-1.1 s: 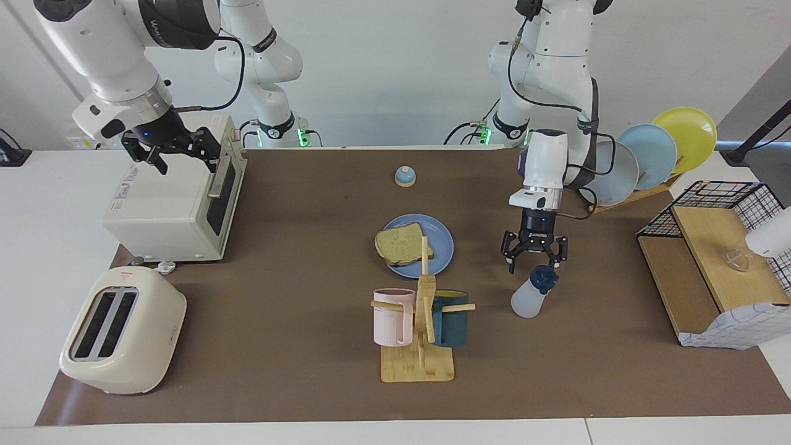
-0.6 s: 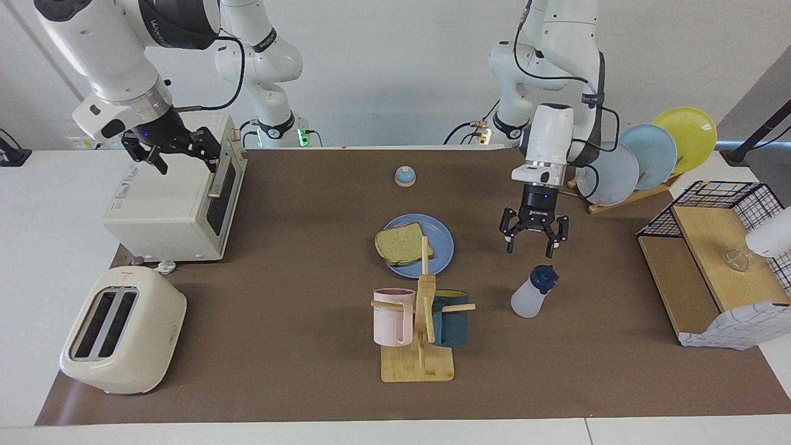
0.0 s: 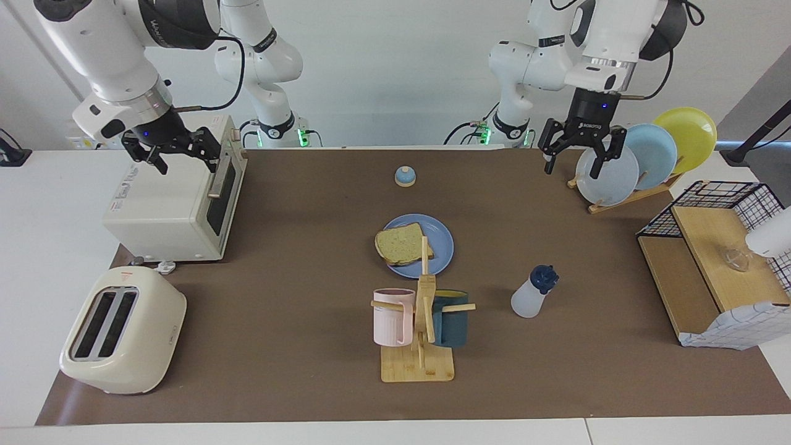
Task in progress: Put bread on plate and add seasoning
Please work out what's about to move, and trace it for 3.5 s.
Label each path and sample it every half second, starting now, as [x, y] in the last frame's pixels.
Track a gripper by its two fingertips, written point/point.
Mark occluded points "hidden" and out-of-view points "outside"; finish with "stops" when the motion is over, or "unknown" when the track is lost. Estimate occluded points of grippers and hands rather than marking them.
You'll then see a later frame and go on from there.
robot's left gripper: [552, 173]/[594, 176] [575, 133]/[621, 134] [589, 121]/[631, 121] [590, 144]/[630, 141] [600, 176]/[639, 170] [595, 180]/[634, 175] [596, 164]/[636, 160] [596, 167]/[636, 164]

